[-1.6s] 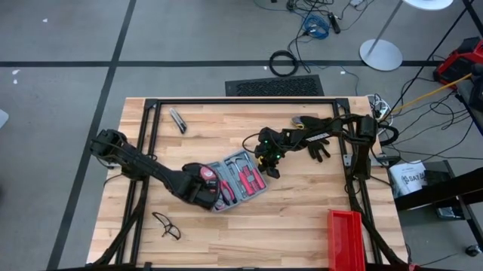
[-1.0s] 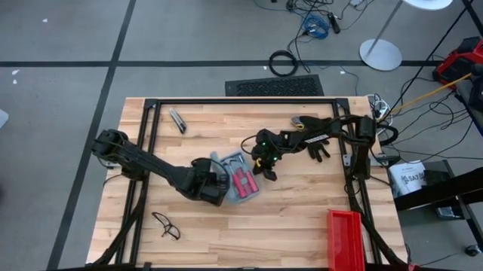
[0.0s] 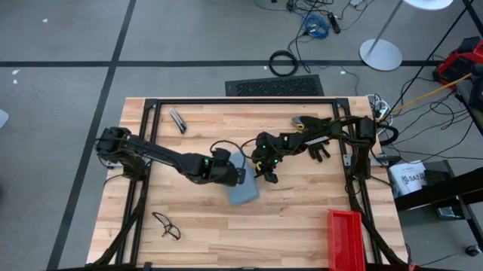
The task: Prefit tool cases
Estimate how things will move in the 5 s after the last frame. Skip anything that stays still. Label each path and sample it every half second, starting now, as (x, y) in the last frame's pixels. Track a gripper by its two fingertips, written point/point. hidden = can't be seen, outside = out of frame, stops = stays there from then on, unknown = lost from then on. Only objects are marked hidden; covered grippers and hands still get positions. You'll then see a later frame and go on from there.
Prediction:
robot's left gripper: (234, 167)/(235, 167) (243, 173)/(243, 173) (242, 173)/(243, 173) (244, 169)/(244, 169) (241, 153)/(241, 153) (232, 156)/(232, 156) (208, 157)/(208, 158) (197, 169)/(197, 170) (196, 160)/(196, 160) (189, 167)/(189, 167) (193, 175)/(193, 175)
robot's right gripper: (254, 177)/(254, 177) (255, 176)/(255, 176) (260, 169)/(260, 169) (261, 165)/(261, 165) (262, 158)/(262, 158) (283, 158)/(283, 158) (315, 170)/(315, 170) (326, 168)/(326, 168) (325, 165)/(325, 165) (324, 172)/(324, 172) (310, 179)/(310, 179)

